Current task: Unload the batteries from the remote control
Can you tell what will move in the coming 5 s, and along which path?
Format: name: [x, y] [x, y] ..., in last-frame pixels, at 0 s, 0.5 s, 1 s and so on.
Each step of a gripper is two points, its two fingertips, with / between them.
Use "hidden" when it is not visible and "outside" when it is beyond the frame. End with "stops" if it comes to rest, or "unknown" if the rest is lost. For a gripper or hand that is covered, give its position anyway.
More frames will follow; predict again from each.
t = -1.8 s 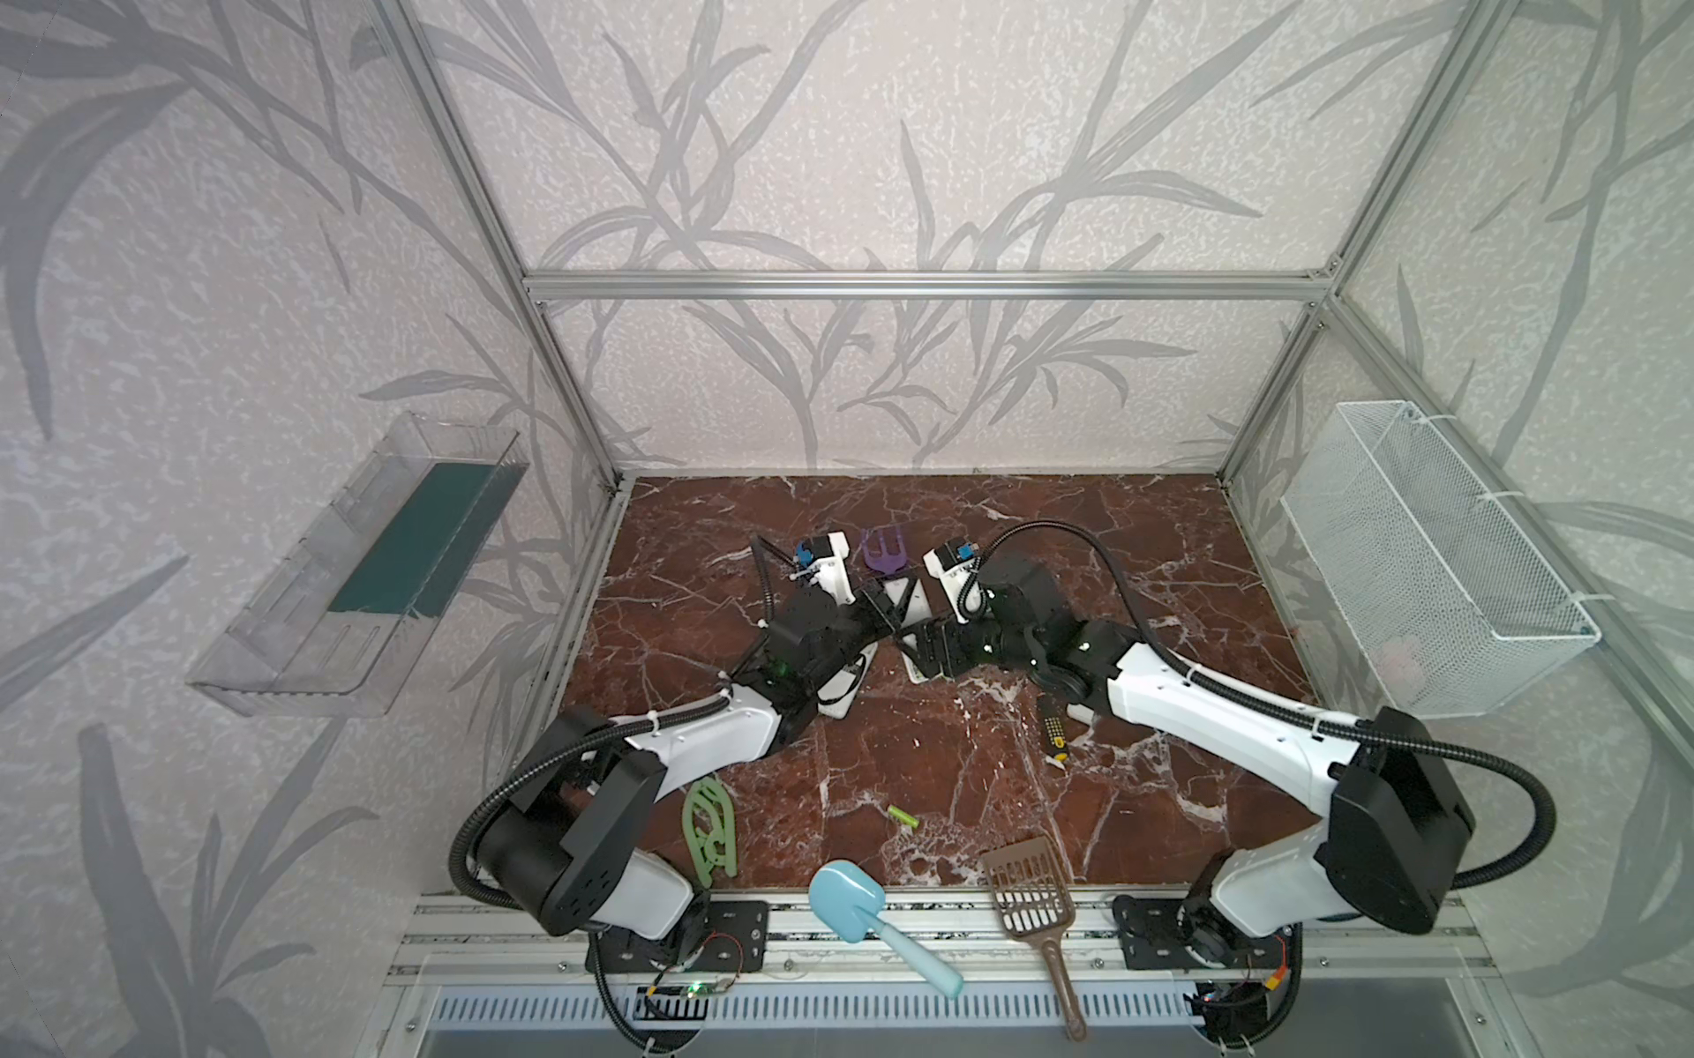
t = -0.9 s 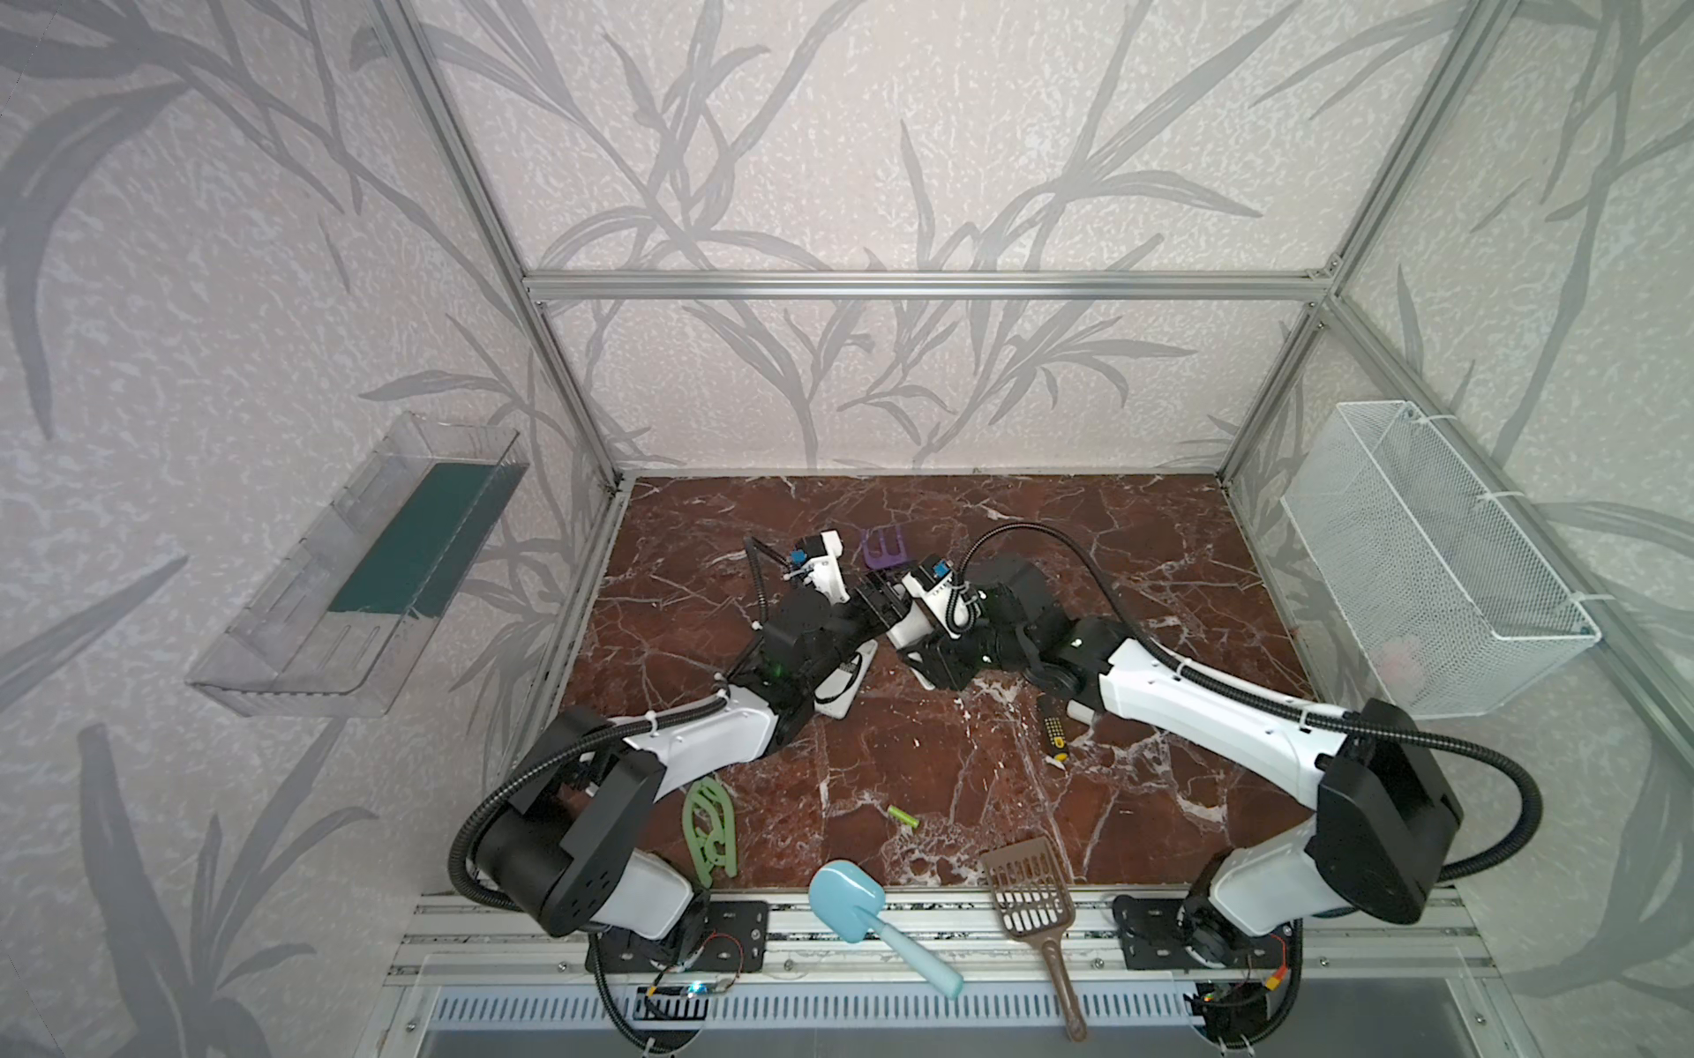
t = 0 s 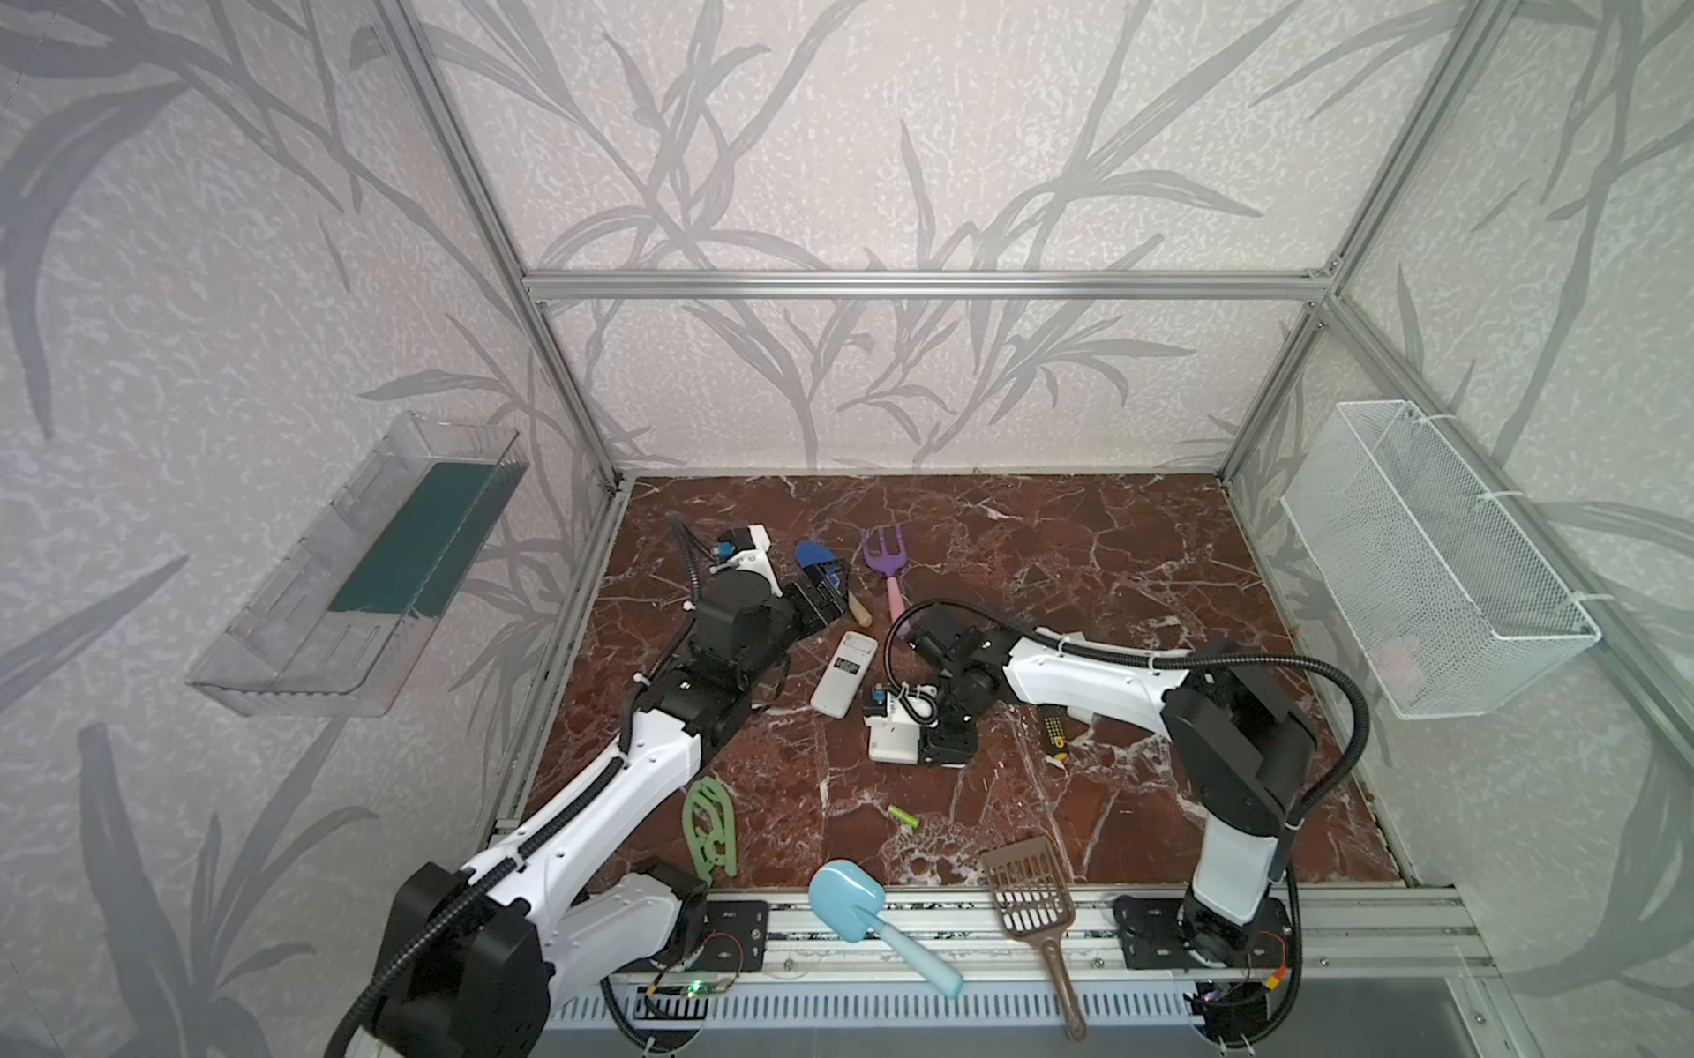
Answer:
black and yellow screwdriver: [1048, 722] [1048, 722] [1048, 722] [1048, 722] [1048, 722] [1048, 722] [1042, 722] [1023, 712] [986, 687] [971, 666] [969, 647]
robot's left gripper: [807, 583]/[846, 564] [806, 583]/[845, 564] [807, 590]/[846, 571] [807, 589]/[846, 569] [813, 594]/[856, 573] [824, 600]/[866, 580] [828, 600]/[869, 579] [829, 601]/[869, 580] [861, 607]/[899, 587] [895, 600]/[922, 582] [896, 582]/[916, 566]
robot's right gripper: [922, 763]/[922, 729] [926, 760]/[922, 727] [926, 755]/[918, 715] [926, 753]/[920, 707] [958, 702]/[984, 671] [1040, 726]/[1074, 719] [1042, 738]/[1065, 734] [1042, 737]/[1056, 735] [996, 700]/[1008, 692] [971, 685]/[982, 673] [982, 669]/[994, 658]

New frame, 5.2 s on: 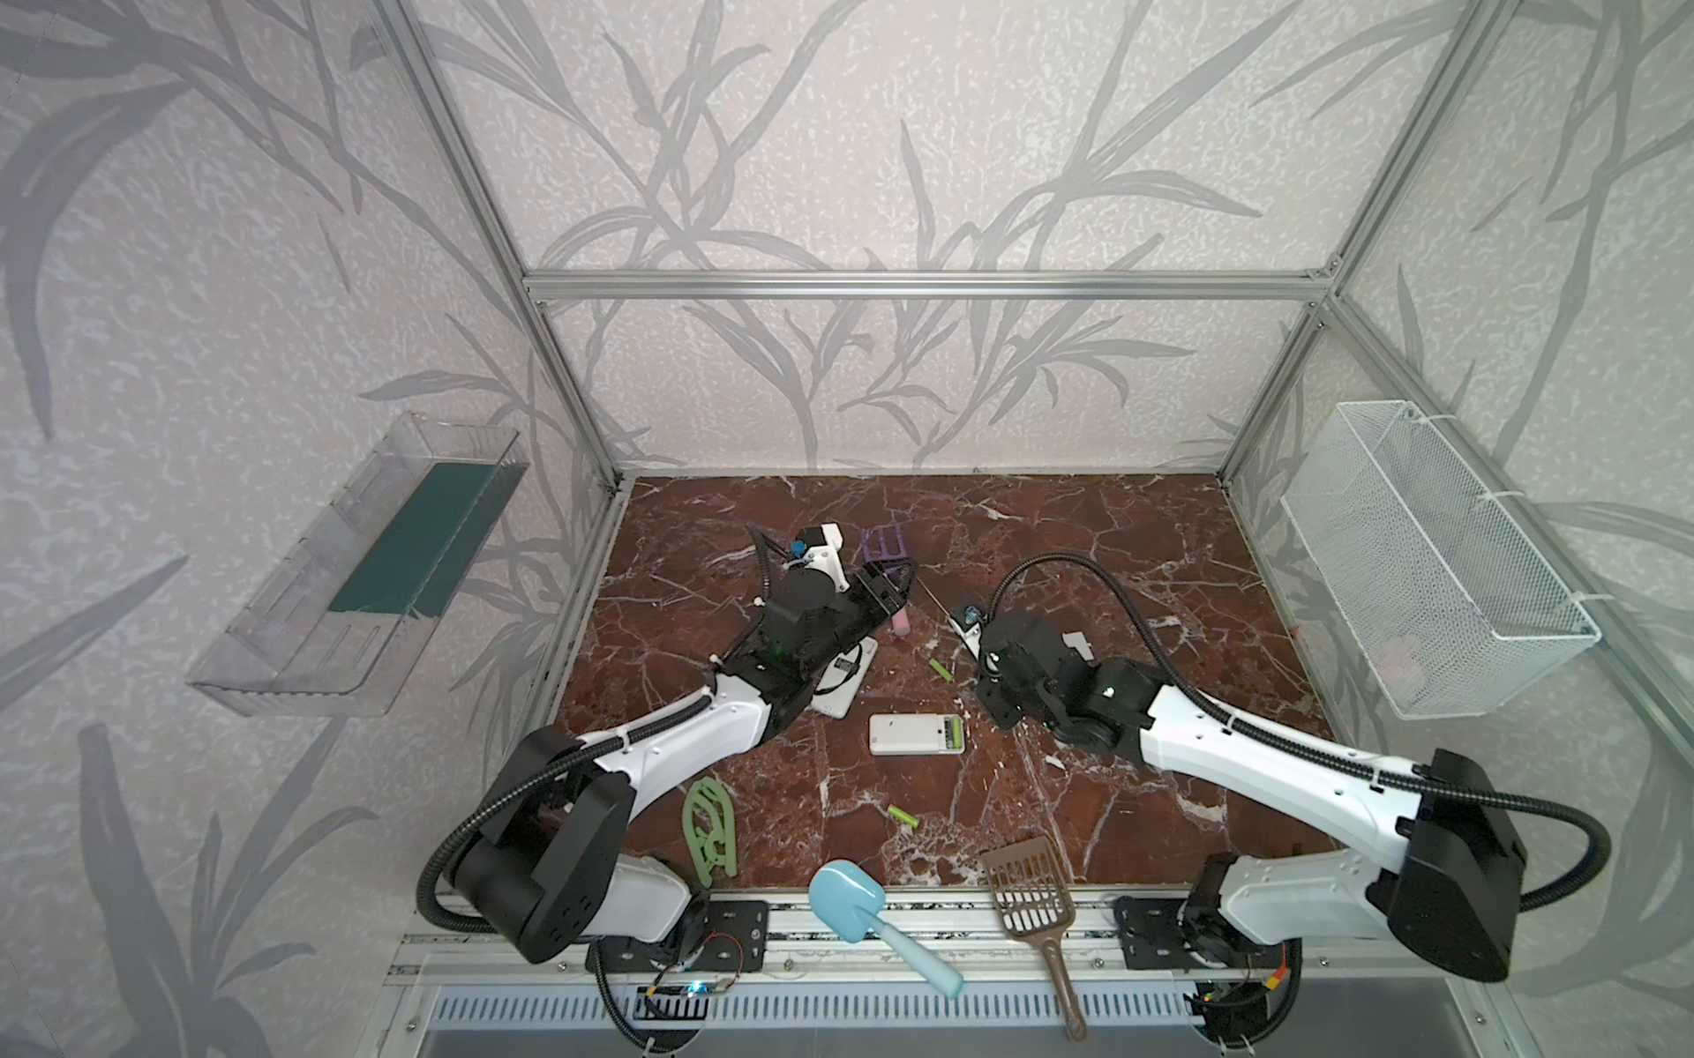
black and yellow screwdriver: [969, 640] [966, 635] [965, 622] [963, 608] [963, 608] [963, 608] [966, 608] [984, 631] [1013, 674] [1024, 696] [1023, 709]
robot's left gripper: [901, 576]/[916, 562] [927, 575]/[927, 575] [922, 570]/[922, 570] [916, 550]/[916, 550] [918, 549]/[918, 549] [918, 549]/[918, 549] [916, 547]/[916, 547] [895, 578]/[916, 548] [834, 577]/[895, 573] [856, 634]/[909, 672] [882, 673]/[917, 731]
robot's right gripper: [982, 668]/[994, 657] [983, 668]/[996, 657] [973, 668]/[993, 649] [994, 672]/[1021, 636] [981, 660]/[1001, 626] [980, 649]/[996, 623] [984, 631]/[994, 615] [990, 648]/[1000, 633] [1013, 694]/[1023, 679] [1034, 710]/[1046, 698] [1037, 729]/[1049, 718]

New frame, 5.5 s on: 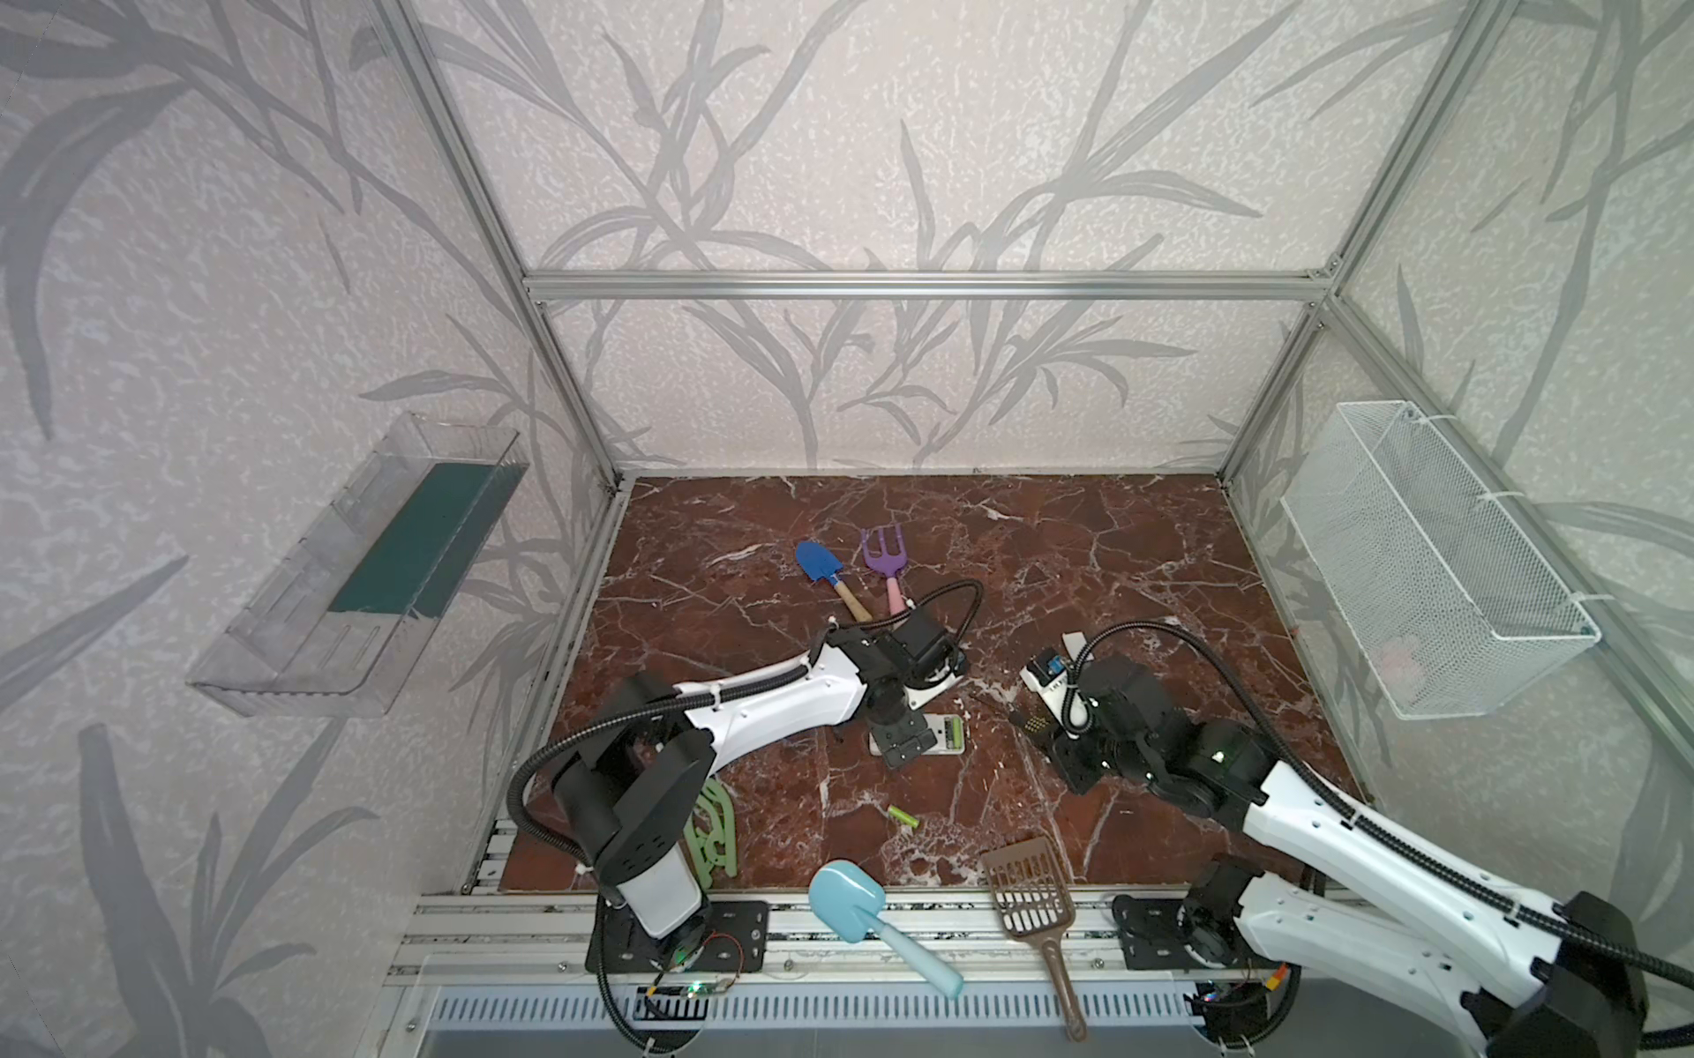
black and yellow screwdriver: [1022, 722] [1000, 751] [998, 770] [1000, 762] [997, 757] [993, 759] [993, 759] [994, 757] [1000, 741] [998, 727] [993, 723]
green battery: [956, 733] [956, 733] [956, 733] [956, 725] [948, 712] [948, 712] [948, 712] [948, 712] [935, 705] stops
robot's left gripper: [882, 686]/[913, 746] [880, 674]/[916, 727] [867, 657]/[911, 705] [875, 663]/[904, 723] [895, 688]/[914, 754] [897, 708]/[925, 765] [884, 715]/[923, 759] [886, 723]/[919, 756] [876, 724]/[906, 749] stops
robot's right gripper: [1034, 739]/[1046, 728] [1026, 769]/[1036, 758] [1022, 785]/[1032, 775] [1024, 778]/[1035, 769] [1016, 768]/[1028, 759] [1010, 771]/[1021, 761] [1010, 769]/[1021, 759] [1009, 767]/[1019, 756] [1023, 756]/[1031, 741] [1017, 744]/[1025, 729] [1008, 748]/[1015, 733]

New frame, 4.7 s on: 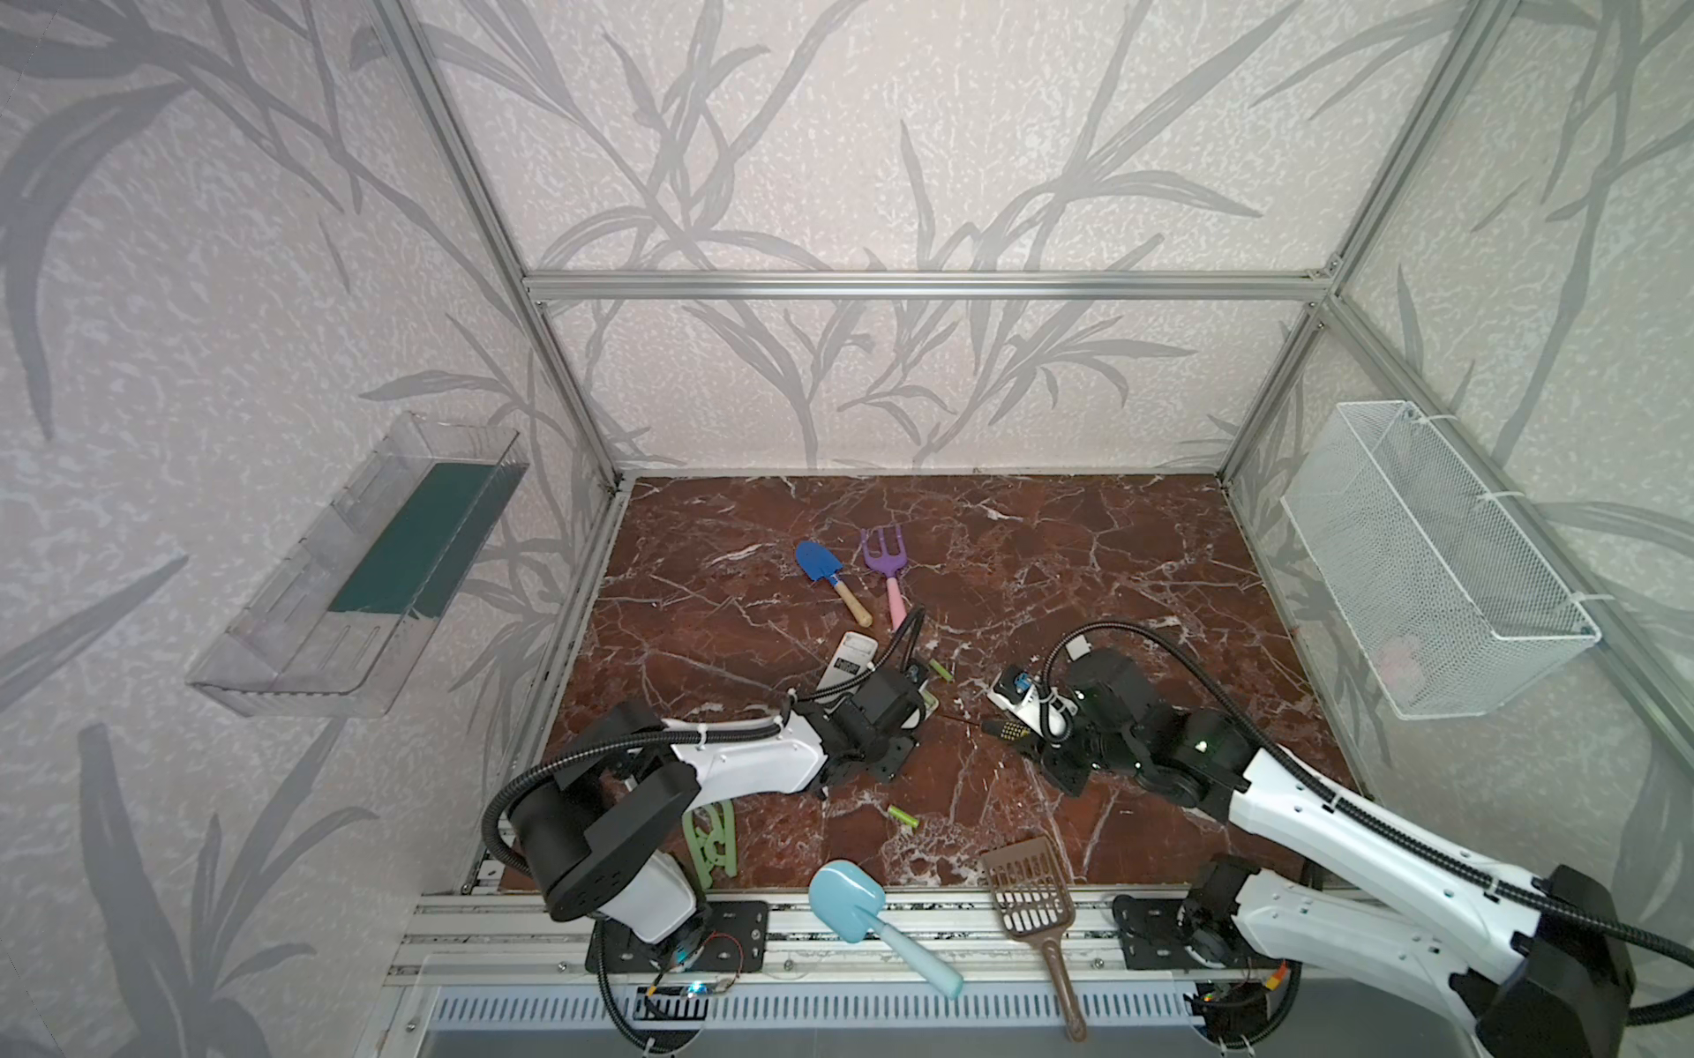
robot's right gripper: [1012, 746]/[1020, 730] [1010, 746]/[1017, 730] [1009, 746]/[1016, 730] [1007, 745]/[1015, 729] [1008, 745]/[1015, 729] [1008, 745]/[1015, 729] [1006, 744]/[1014, 729] [1003, 745]/[1011, 730] [996, 748]/[1005, 734] [1001, 767]/[1011, 754] [1005, 776]/[1016, 765]

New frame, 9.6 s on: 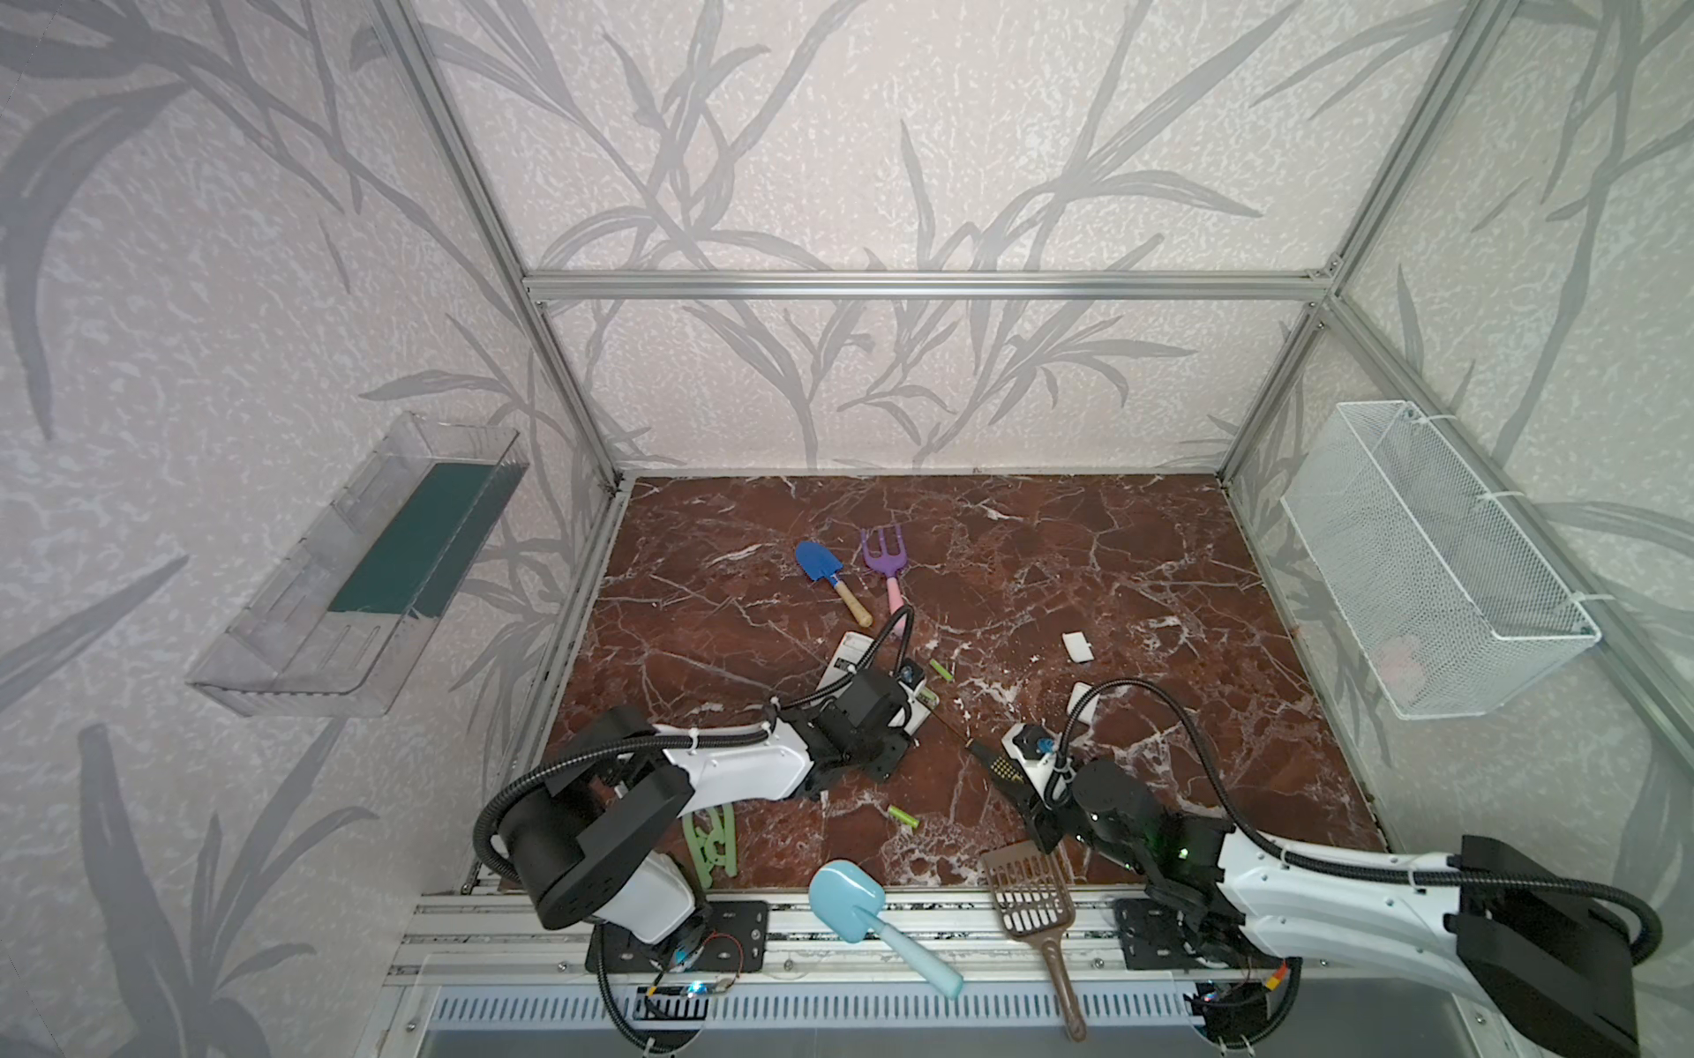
black and yellow screwdriver: [982, 754] [979, 756] [982, 751] [984, 740] [979, 747] [977, 752] [976, 753] [971, 748] [972, 739] [976, 731] [995, 714]
green battery: [924, 698] [924, 698] [924, 698] [924, 698] [924, 699] [923, 701] [921, 704] [921, 704] [931, 689] [948, 665] [953, 659]
robot's right gripper: [996, 779]/[1007, 767] [991, 780]/[1001, 769] [991, 767]/[1002, 757] [996, 761]/[1008, 750] [990, 775]/[1001, 763] [993, 776]/[1005, 766] [994, 775]/[1007, 765] [980, 764]/[992, 754] [982, 753]/[994, 744] [986, 746]/[998, 737] [1009, 732]/[1022, 725]

